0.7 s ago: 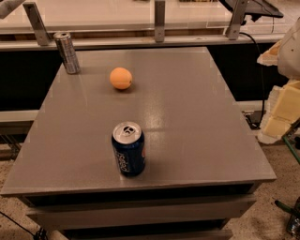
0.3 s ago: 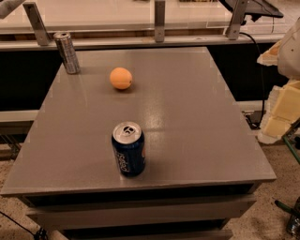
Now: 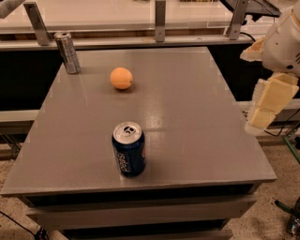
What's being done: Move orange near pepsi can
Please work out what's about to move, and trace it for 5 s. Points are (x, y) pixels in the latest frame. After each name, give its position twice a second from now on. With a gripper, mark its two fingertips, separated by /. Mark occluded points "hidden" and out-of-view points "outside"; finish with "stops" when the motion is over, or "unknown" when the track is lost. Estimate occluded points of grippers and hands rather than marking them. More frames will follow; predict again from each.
orange: (121, 78) (121, 78) (121, 78) (121, 78) (121, 78) (121, 78) (121, 78) (121, 78) (120, 80) (122, 82) (129, 81)
robot gripper with yellow fingers: (251, 131)/(241, 56) (195, 106)/(174, 43) (159, 92)/(135, 34) (140, 87)/(119, 31) (135, 88)/(120, 34) (129, 89)/(119, 39) (124, 92)/(117, 48) (119, 96)/(116, 58) (116, 95)/(115, 68) (118, 93)/(116, 74) (125, 93)/(120, 72)

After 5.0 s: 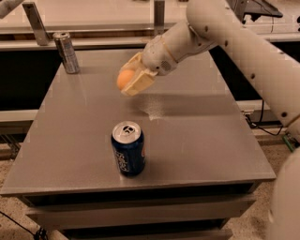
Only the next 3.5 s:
orange: (129, 81) (130, 104) (135, 114) (145, 116) (157, 122) (158, 139) (158, 144) (158, 147)
robot gripper with yellow fingers: (125, 93)/(120, 72) (128, 118)/(120, 95) (133, 129)/(124, 105) (143, 132)/(134, 107) (156, 139)/(146, 112) (156, 155)/(145, 127) (157, 161)/(146, 132) (164, 172)/(144, 131)

